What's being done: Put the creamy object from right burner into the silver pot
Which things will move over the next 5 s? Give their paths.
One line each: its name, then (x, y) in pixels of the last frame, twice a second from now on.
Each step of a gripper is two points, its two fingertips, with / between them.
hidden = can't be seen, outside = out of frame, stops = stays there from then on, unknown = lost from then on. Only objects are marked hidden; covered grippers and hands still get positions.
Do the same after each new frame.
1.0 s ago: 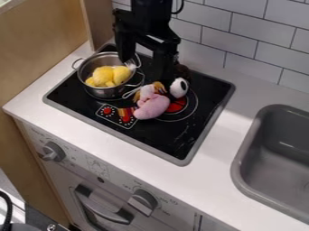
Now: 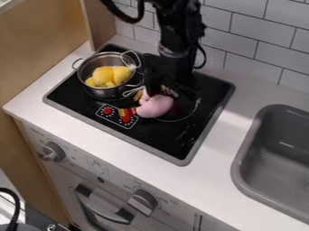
pink plush toy: (152, 103) (154, 105) (153, 108) (129, 82) (105, 56) (100, 49) (107, 54) (106, 57) (103, 60) stops
black robot gripper: (151, 95)/(186, 107) (154, 100)/(181, 112) (154, 102)/(166, 114) (131, 75)/(141, 84) (108, 48)/(117, 54) (102, 40)/(110, 45) (108, 46)/(114, 52) (108, 51)/(117, 61) (104, 56)/(120, 74) (104, 56)/(123, 77) (106, 54)/(127, 74)

